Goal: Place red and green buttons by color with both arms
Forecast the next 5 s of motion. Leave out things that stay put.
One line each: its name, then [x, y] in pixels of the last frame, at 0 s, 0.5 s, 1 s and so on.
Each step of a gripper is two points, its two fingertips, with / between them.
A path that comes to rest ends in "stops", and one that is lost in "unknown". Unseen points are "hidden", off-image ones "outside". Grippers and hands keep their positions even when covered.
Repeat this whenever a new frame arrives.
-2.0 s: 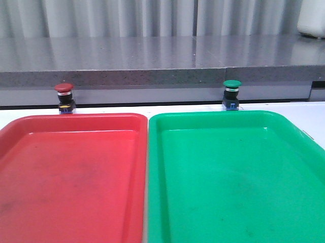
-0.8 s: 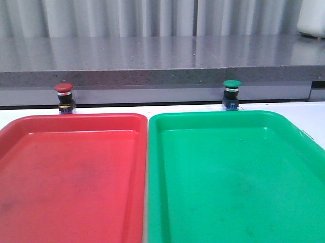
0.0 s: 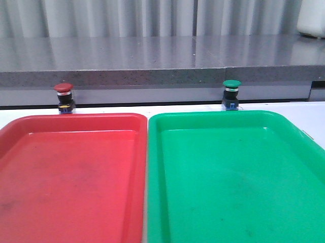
robot's left gripper: outside outside outside outside outside outside outside outside [18, 35]/[59, 35] [49, 81]/[81, 83] [55, 95]/[83, 96]

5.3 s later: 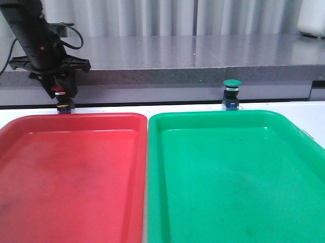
red push button: [64, 99] [55, 72] [44, 87] [34, 144] [31, 156] stops
robot's left gripper: [61, 96]/[75, 97] [54, 61]/[68, 62] [36, 72]/[54, 73] [39, 144]/[57, 147] [33, 149]/[53, 153] [25, 113]/[56, 117] outside outside outside outside outside

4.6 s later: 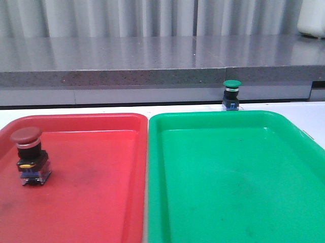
green push button: [232, 96] [232, 96] [232, 96] [232, 96] [232, 96] [235, 104] [241, 118] [247, 132] [248, 144] [248, 153] [248, 153]
robot's right gripper: outside [306, 19]/outside [235, 62]/[265, 62] [221, 88]/[248, 88] [223, 97]/[239, 97] [226, 62]/[242, 62] [247, 32]/[267, 33] [234, 123]/[257, 122] [230, 153]/[251, 150] [223, 139]/[260, 135] [282, 61]/[282, 61]

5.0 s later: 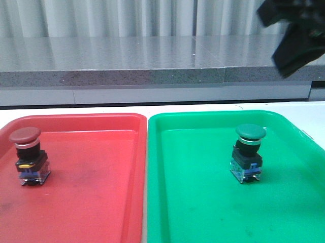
robot's right gripper: [278, 64]/[278, 64] outside outside outside outside outside outside outside outside outside outside

